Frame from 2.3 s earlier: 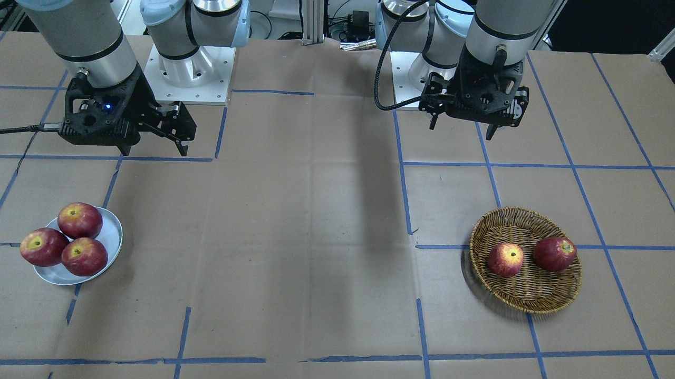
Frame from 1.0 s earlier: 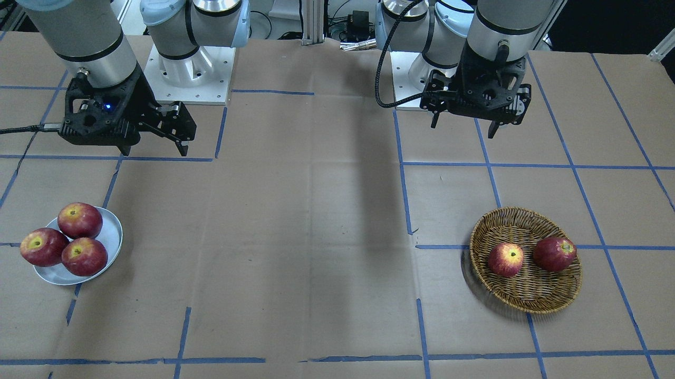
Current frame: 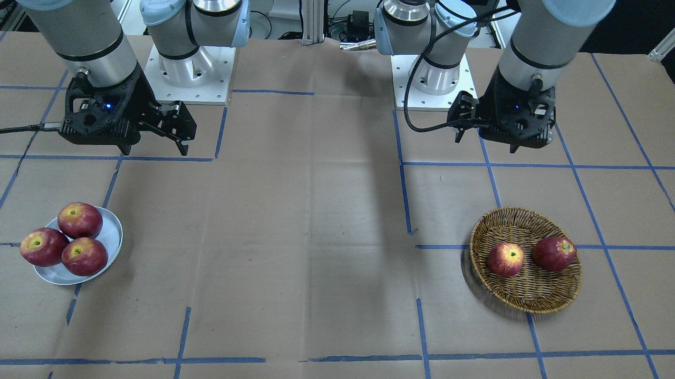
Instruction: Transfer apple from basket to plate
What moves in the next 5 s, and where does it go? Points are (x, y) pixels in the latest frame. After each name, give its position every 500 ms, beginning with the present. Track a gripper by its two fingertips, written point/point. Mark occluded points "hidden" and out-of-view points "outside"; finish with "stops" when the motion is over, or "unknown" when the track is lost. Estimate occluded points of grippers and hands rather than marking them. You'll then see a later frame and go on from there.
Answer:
red-yellow apple: (506, 259) (506, 259) (506, 259) (506, 259) (500, 259) (476, 259) (414, 250) (349, 241) (333, 245) (318, 249) (310, 251)
robot's left gripper: (510, 150)/(460, 140) (533, 206)/(490, 195) (529, 244)/(490, 232) (526, 253)/(489, 242) (516, 257)/(491, 249) (504, 259)/(485, 254) (421, 240)/(401, 238) (344, 235)/(325, 234) (322, 242)/(304, 240) (321, 244)/(302, 242) (332, 239)/(295, 235)

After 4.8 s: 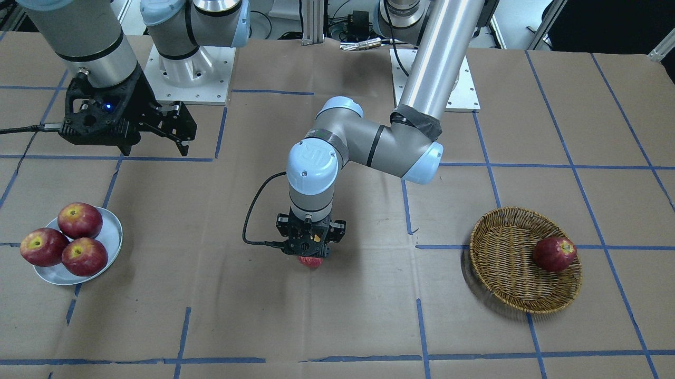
red-yellow apple: (310, 251) (310, 251) (310, 251) (310, 251) (310, 251) (310, 251) (310, 251) (310, 251) (292, 247) (209, 232) (126, 217)
robot's left gripper: (324, 243)/(299, 240) (350, 223)/(308, 216) (429, 147)/(377, 138) (488, 119)/(434, 112) (495, 127)/(441, 117) stops
robot's right gripper: (184, 151)/(132, 151) (184, 151)/(132, 151) (185, 151)/(133, 151) (192, 154)/(140, 153) (268, 188)/(221, 187) (319, 226)/(277, 223) (329, 246)/(290, 244) (328, 251)/(293, 249) (321, 251)/(300, 251) (283, 228)/(259, 226) (147, 216)/(118, 215)

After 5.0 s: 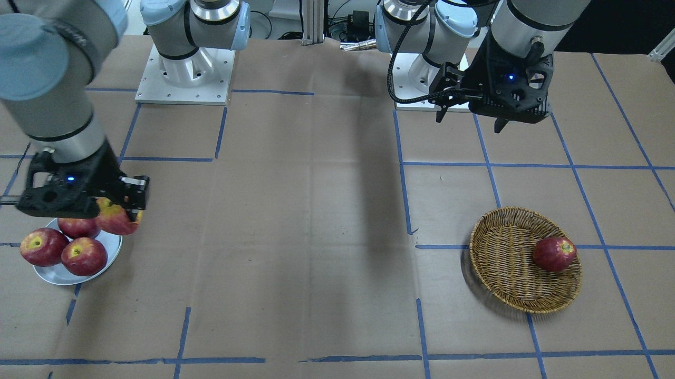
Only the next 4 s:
red-yellow apple: (118, 216) (87, 220) (55, 224) (49, 227) (55, 228) stops
robot's right gripper: (134, 216)/(105, 215) (51, 215)/(23, 217) (61, 228)/(35, 231) (65, 230)/(39, 233) (66, 229)/(18, 235) (68, 221)/(13, 229) (148, 174)/(97, 176) (188, 150)/(138, 148) (185, 148)/(135, 147)

